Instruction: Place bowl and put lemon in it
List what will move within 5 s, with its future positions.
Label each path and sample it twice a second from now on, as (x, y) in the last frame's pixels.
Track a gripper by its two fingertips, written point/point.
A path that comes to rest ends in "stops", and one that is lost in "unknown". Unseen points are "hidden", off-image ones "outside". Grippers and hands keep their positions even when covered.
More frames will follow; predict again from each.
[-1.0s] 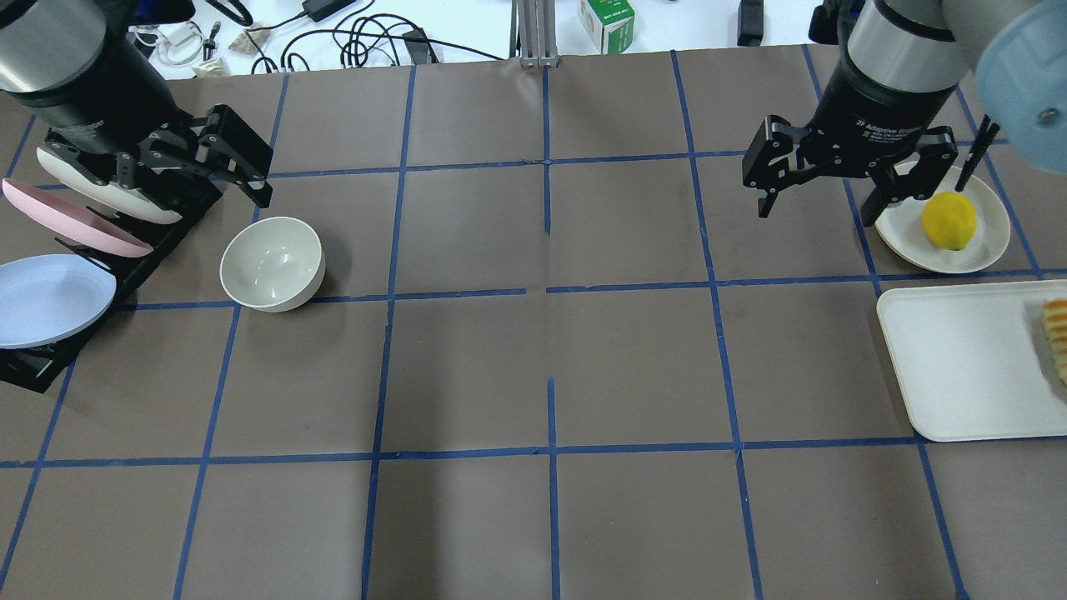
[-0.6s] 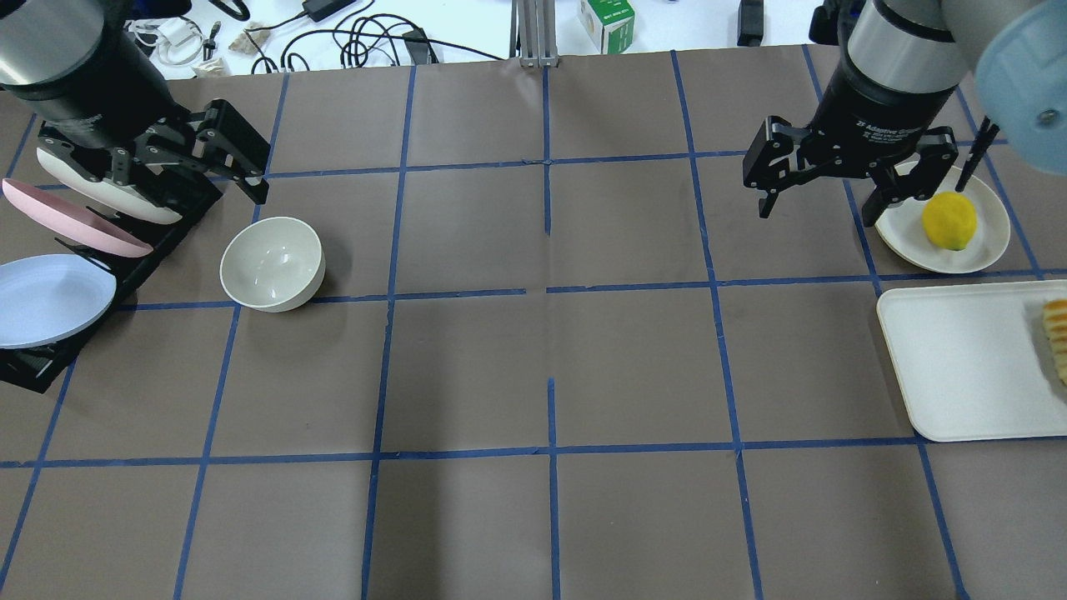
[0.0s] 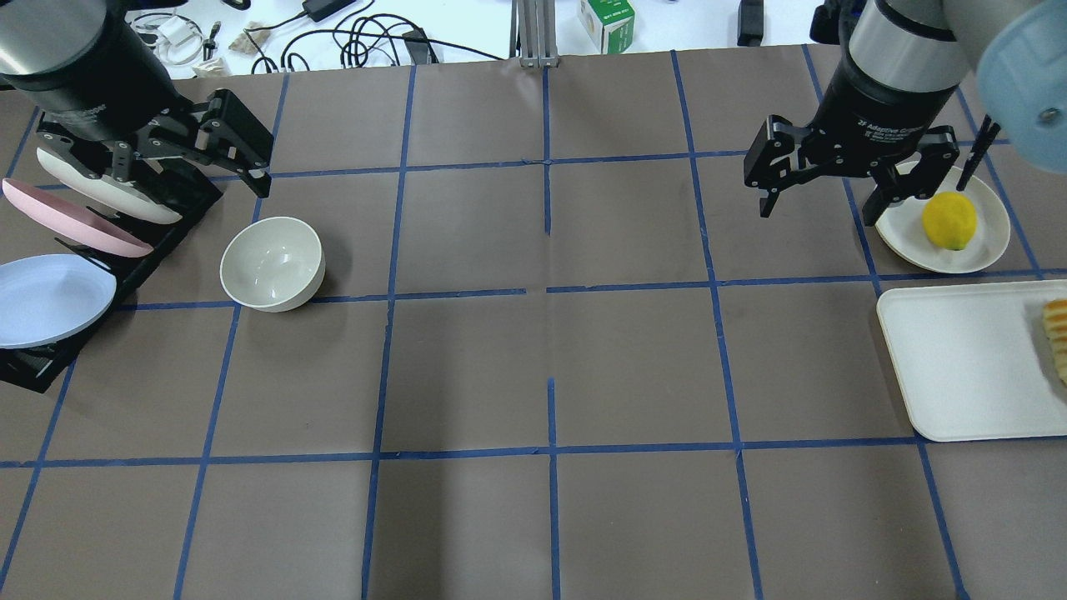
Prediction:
white bowl: (272, 263) (272, 263) (272, 263) (272, 263) (272, 263) (272, 263) (276, 265) (298, 261) (347, 244) (453, 238) (518, 258)
yellow lemon: (949, 220) (949, 220) (949, 220) (949, 220) (949, 220) (949, 220) (949, 220) (949, 220) (951, 220) (964, 203) (912, 183)
robot's left gripper: (172, 197)/(265, 191) (188, 210)/(274, 203) (185, 217)/(252, 210) (195, 245)/(254, 239) (204, 262)/(260, 257) (208, 272)/(260, 272) (235, 275)/(256, 274) (244, 269)/(244, 269) (288, 249)/(288, 249) (413, 254)/(413, 254) (478, 276)/(478, 276)
robot's right gripper: (766, 212)/(861, 220) (770, 211)/(864, 218) (784, 209)/(876, 217) (888, 192)/(978, 198) (926, 184)/(1006, 184) (929, 194)/(997, 185) (934, 206)/(998, 199) (921, 222)/(981, 215) (924, 226)/(968, 220) (940, 207)/(980, 202) (897, 185)/(941, 181)

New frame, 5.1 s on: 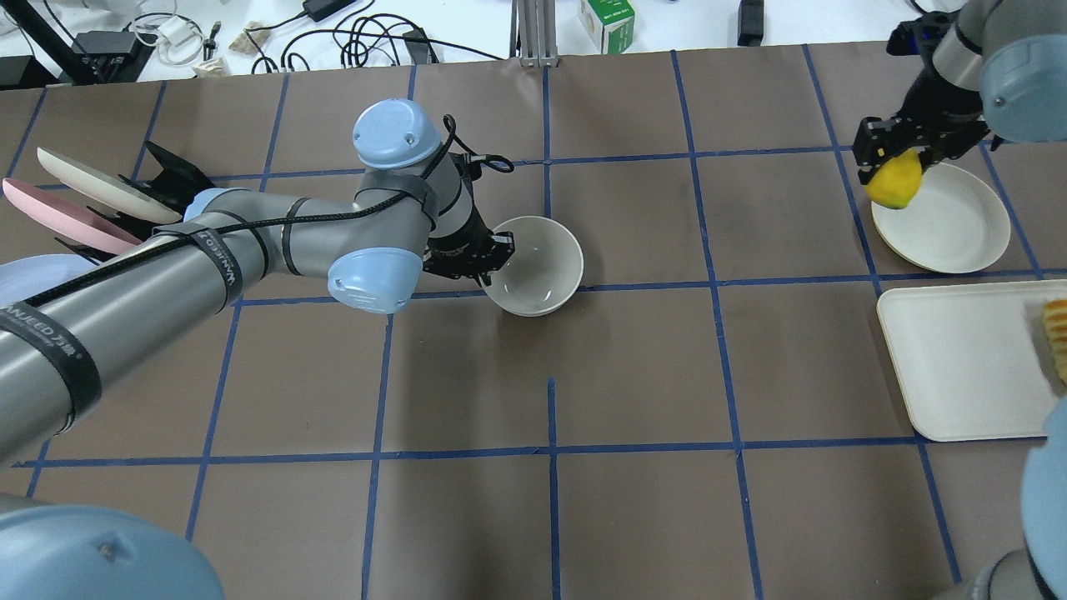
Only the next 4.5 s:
yellow lemon: (894, 178) (759, 179) (664, 200) (596, 222) (541, 256) (533, 268) (534, 275) stops
robot's left gripper: (485, 280)/(485, 280) (481, 274)/(500, 270) (390, 231)/(450, 226) (289, 210)/(363, 211) (267, 192)/(346, 190) (267, 195)/(346, 191) (247, 207)/(328, 199) (238, 203)/(321, 195) (243, 196)/(327, 188) (246, 185)/(332, 175)
robot's right gripper: (867, 180)/(911, 178) (728, 180)/(772, 181) (638, 201)/(682, 203) (561, 225)/(602, 228) (518, 253)/(556, 257) (517, 274)/(555, 278) (519, 283)/(557, 287) (515, 266)/(574, 272) (554, 224)/(622, 233) (687, 187)/(772, 195)

